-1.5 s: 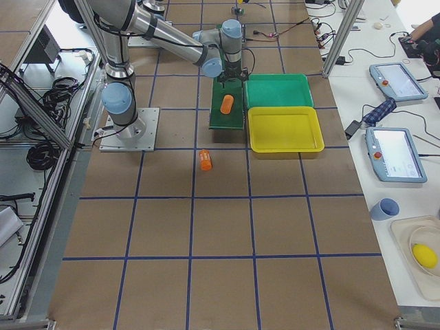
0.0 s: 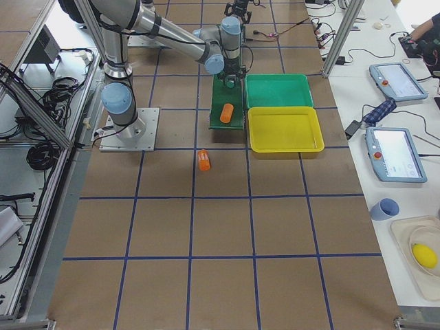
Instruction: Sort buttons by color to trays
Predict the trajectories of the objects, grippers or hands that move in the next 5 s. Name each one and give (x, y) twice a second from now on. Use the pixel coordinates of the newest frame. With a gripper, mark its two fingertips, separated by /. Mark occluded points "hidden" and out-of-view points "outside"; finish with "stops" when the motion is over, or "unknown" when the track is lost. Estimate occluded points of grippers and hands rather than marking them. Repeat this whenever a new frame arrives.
plain orange cylinder: (226, 113) (226, 116) (226, 118) (226, 122) (226, 129) (221, 139) (215, 149) stops
green push button: (230, 82) (241, 82) (252, 81) (262, 85) (270, 97) stops
left gripper (near arm): (225, 83)/(236, 82) (237, 82)/(246, 82) (248, 82)/(257, 81) (257, 83)/(267, 82) (259, 91)/(274, 89) (243, 91)/(260, 89) (227, 91)/(247, 89) (229, 89)/(247, 92) (232, 87)/(246, 93) (234, 84)/(242, 91) (236, 82)/(238, 89)
right gripper (far arm): (227, 17)/(246, 22) outside outside outside outside outside outside outside (229, 18)/(236, 21) (228, 22)/(235, 24) (227, 25)/(234, 27)

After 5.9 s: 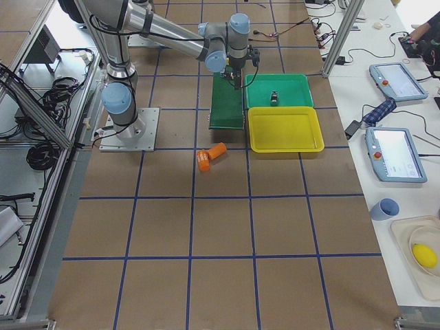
yellow push button: (228, 74) (228, 76) (228, 79) (228, 80) (228, 82) (232, 84) (240, 86) (248, 89) (257, 99) (266, 114) (272, 128)
left gripper (near arm): (236, 82)/(237, 89) (236, 82)/(237, 89) (236, 83)/(236, 89) (235, 83)/(235, 90) (234, 84)/(234, 90) (238, 84)/(238, 90) (245, 85)/(245, 90) (253, 86)/(252, 91) (262, 96)/(261, 100) (272, 111)/(271, 116) (279, 123)/(277, 128)

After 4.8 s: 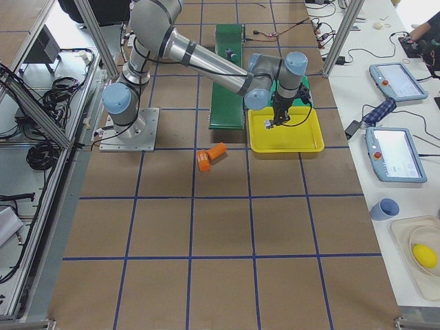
yellow push button: (272, 124) (272, 135) (272, 142) stops
yellow push button: hidden hidden hidden hidden (226, 91) (227, 94) (227, 96) (228, 98) (230, 99) (245, 112) (260, 125)
left gripper (near arm): (278, 121)/(277, 125) (281, 126)/(278, 132) (273, 123)/(270, 131) (247, 108)/(248, 116) (223, 95)/(228, 103) (215, 94)/(228, 104) (219, 96)/(232, 102) (222, 97)/(236, 101) (225, 97)/(235, 99) (241, 110)/(250, 113) (256, 124)/(265, 128)

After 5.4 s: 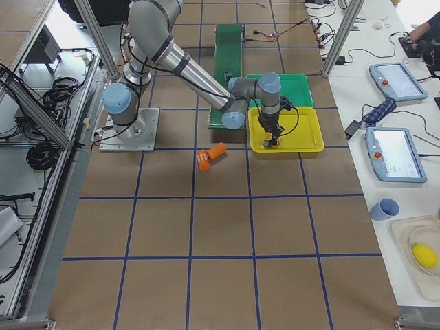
green push button: (230, 78) hidden hidden hidden hidden hidden (233, 96) (233, 97) (232, 98) (238, 98) (249, 94)
left gripper (near arm): (267, 133)/(276, 138) (253, 122)/(266, 128) (239, 111)/(256, 119) (227, 105)/(247, 111) (221, 103)/(241, 106) (221, 103)/(242, 103) (222, 102)/(242, 101) (222, 100)/(241, 100) (224, 100)/(239, 99) (233, 99)/(243, 98) (244, 94)/(254, 93)

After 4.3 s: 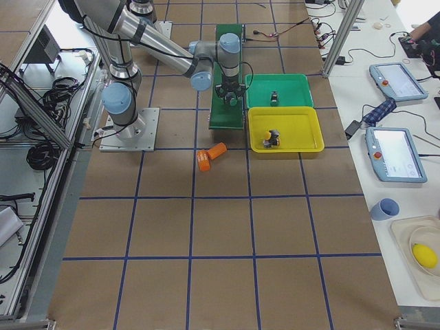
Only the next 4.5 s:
green push button: (232, 100) (244, 97) (254, 92) (260, 89) (257, 92) (254, 96) stops
left gripper (near arm): (226, 101)/(238, 100) (239, 97)/(249, 95) (249, 92)/(259, 91) (255, 85)/(266, 84) (251, 71)/(267, 70) (248, 57)/(268, 56) (245, 50)/(263, 51) (242, 49)/(251, 54) (240, 48)/(240, 56) (239, 48)/(238, 56)

